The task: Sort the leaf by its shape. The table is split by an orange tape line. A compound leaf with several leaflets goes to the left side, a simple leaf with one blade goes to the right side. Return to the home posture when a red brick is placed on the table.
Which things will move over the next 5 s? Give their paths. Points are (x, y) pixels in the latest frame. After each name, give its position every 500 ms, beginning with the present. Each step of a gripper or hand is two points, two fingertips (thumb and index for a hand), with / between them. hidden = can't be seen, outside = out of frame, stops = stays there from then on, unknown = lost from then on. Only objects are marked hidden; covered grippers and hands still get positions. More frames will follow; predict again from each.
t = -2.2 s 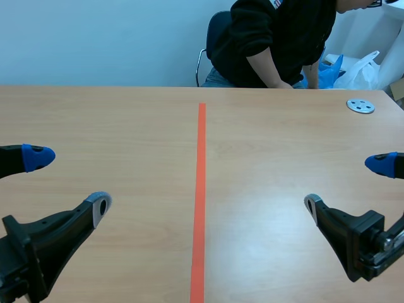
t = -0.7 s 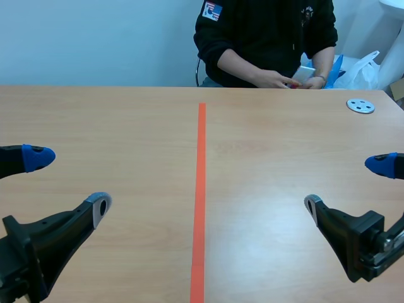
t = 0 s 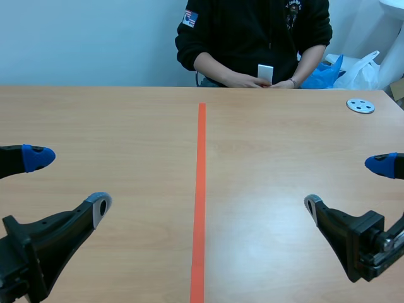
white card with fern leaf on red brick: (265, 76) (262, 55) (233, 91) (210, 149) (202, 191) (202, 191) (202, 191) (202, 191) (207, 187) (231, 164) (255, 141)
hand on the left: (270, 83)/(263, 88) (266, 66)/(263, 73) (226, 98)/(222, 113) (214, 145)/(182, 160) (233, 176)/(160, 182) (225, 109)/(199, 116) (220, 90)/(213, 96) stops
hand on the right: (265, 86)/(270, 90) (289, 91)/(293, 96) outside outside outside outside outside outside (308, 70)/(311, 74) (327, 69)/(333, 72) (346, 67)/(355, 70)
robot's right gripper: (311, 203)/(366, 168) (311, 203)/(366, 168) (311, 203)/(366, 168) (311, 200)/(366, 165) (297, 180)/(350, 145) (257, 202)/(298, 167) (215, 208)/(253, 177) (174, 213)/(210, 180) (186, 204)/(199, 192) (192, 199)/(195, 196) (218, 153)/(221, 152)

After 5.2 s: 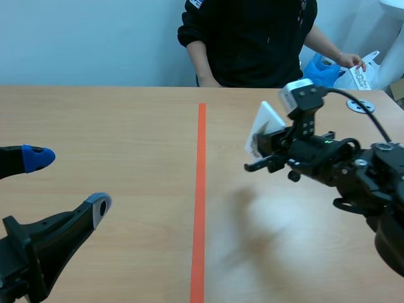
white card with fern leaf on red brick: (265, 132) (325, 126) (354, 138) (343, 154) stops
white card with grey branching leaf on blue brick: (360, 79) (317, 86) hidden hidden hidden hidden hidden (244, 24) (223, 89) (198, 171) (193, 187)
hand on the left: (222, 90)/(215, 97) (225, 91)/(220, 98) outside outside outside outside outside (239, 37)/(247, 42) (231, 99)/(215, 107) (222, 177)/(174, 188) (218, 160)/(179, 171)
hand on the right: (354, 66)/(364, 69) (319, 77)/(326, 82) outside outside outside outside outside outside outside outside outside
robot's right gripper: (259, 137)/(262, 136) (346, 113)/(350, 113) (346, 139)/(350, 139) (332, 155)/(341, 155) (325, 124)/(364, 125) (328, 111)/(375, 108) (330, 156)/(382, 140) (317, 142)/(372, 126) (309, 149)/(365, 131) (311, 152)/(367, 132) (311, 156)/(367, 132)

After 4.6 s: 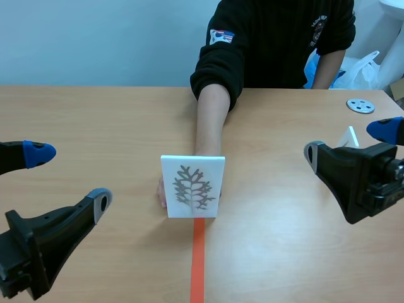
white card with grey branching leaf on blue brick: (193, 187) (193, 187) (193, 187) (193, 187) (192, 187) (189, 188) (187, 188) (189, 181) (211, 145) (270, 128) (318, 137)
hand on the left: (220, 193)/(165, 205) (218, 152)/(182, 162) (216, 112)/(198, 120) (216, 88)/(209, 94) (219, 90)/(212, 95) (220, 89)/(213, 95) stops
hand on the right: outside outside outside outside outside (309, 73)/(315, 76) outside outside (323, 93)/(331, 95) (326, 92)/(334, 94) (329, 91)/(337, 92)
robot's right gripper: (311, 153)/(367, 132) (306, 159)/(360, 133) (248, 186)/(289, 156) (198, 220)/(230, 182) (169, 228)/(200, 189) (181, 211)/(193, 197) (185, 202)/(189, 197) (186, 201)/(188, 198) (190, 168)/(193, 166) (261, 134)/(263, 133) (320, 141)/(323, 141)

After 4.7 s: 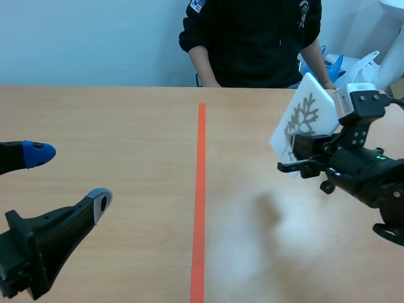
white card with grey branching leaf on blue brick: (304, 126) (327, 145) (337, 154) (335, 161) (332, 165) stops
white card with ginkgo leaf on yellow brick: hidden hidden (357, 83) (374, 86) (374, 90) (355, 92) hidden hidden hidden (228, 91) (199, 179)
hand on the left: (222, 90)/(215, 97) (222, 90)/(215, 97) (222, 90)/(215, 97) (221, 90)/(215, 97) (221, 90)/(214, 97) (220, 90)/(214, 97) (223, 90)/(217, 97) (229, 77)/(230, 85) (235, 63)/(243, 73) (228, 96)/(221, 111) (214, 177)/(171, 194)
hand on the right: (328, 92)/(336, 93) (329, 91)/(337, 92) (338, 84)/(347, 85) (364, 81)/(371, 82) (367, 84)/(374, 85) (351, 88)/(359, 88) (297, 90)/(304, 94) outside outside outside outside
robot's left gripper: (48, 153)/(99, 188) (48, 153)/(99, 188) (48, 153)/(99, 188) (48, 153)/(99, 188) (48, 153)/(99, 188) (48, 153)/(99, 188) (48, 153)/(99, 188) (48, 153)/(99, 188) (49, 157)/(100, 192) (52, 162)/(101, 199) (52, 161)/(101, 198)
robot's right gripper: (293, 139)/(296, 139) (322, 159)/(325, 160) (327, 164)/(330, 164) (328, 165)/(333, 165) (324, 165)/(339, 165) (337, 117)/(356, 116) (350, 88)/outside (319, 159)/(377, 139) stops

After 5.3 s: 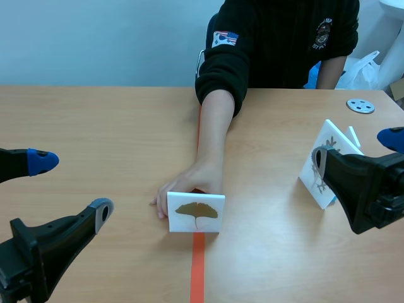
white card with ginkgo leaf on yellow brick: (196, 212) (197, 210) (197, 210) (197, 210) (197, 210) (197, 210) (198, 214) (198, 217) (160, 176) (107, 132) (71, 140)
hand on the left: (217, 206)/(162, 217) (240, 167)/(171, 175) (175, 30)/(164, 52) (179, 87)/(166, 90) (216, 87)/(209, 93) stops
hand on the right: outside outside outside outside (350, 90)/(362, 92) (322, 91)/(330, 91) outside (336, 92)/(350, 91) (308, 90)/(314, 92) (299, 92)/(304, 97) outside
robot's left gripper: (52, 161)/(101, 198) (52, 162)/(101, 200) (65, 142)/(111, 185) (105, 161)/(136, 198) (157, 184)/(177, 230) (202, 199)/(220, 247) (205, 208)/(215, 233) (208, 215)/(209, 216) (178, 158)/(178, 159) (104, 119)/(105, 119) (76, 132)/(77, 133)

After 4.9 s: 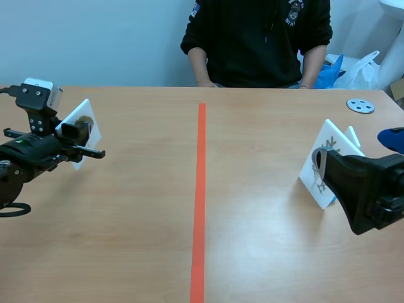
white card with ginkgo leaf on yellow brick: (78, 134) (44, 162) (47, 168) stops
hand on the left: (218, 88)/(211, 95) (218, 88)/(211, 95) (218, 88)/(211, 95) (218, 88)/(211, 95) outside outside outside outside (213, 189)/(186, 196) (216, 158)/(195, 162) (220, 118)/(206, 121)
robot's left gripper: (82, 124)/(83, 124) (45, 151)/(46, 151) (40, 151)/(51, 150) (22, 122)/(59, 118) (57, 91)/(105, 102) (89, 144)/(141, 169) (88, 154)/(142, 176) (88, 154)/(142, 177) (88, 154)/(142, 177) (88, 154)/(142, 178) (94, 154)/(145, 189)

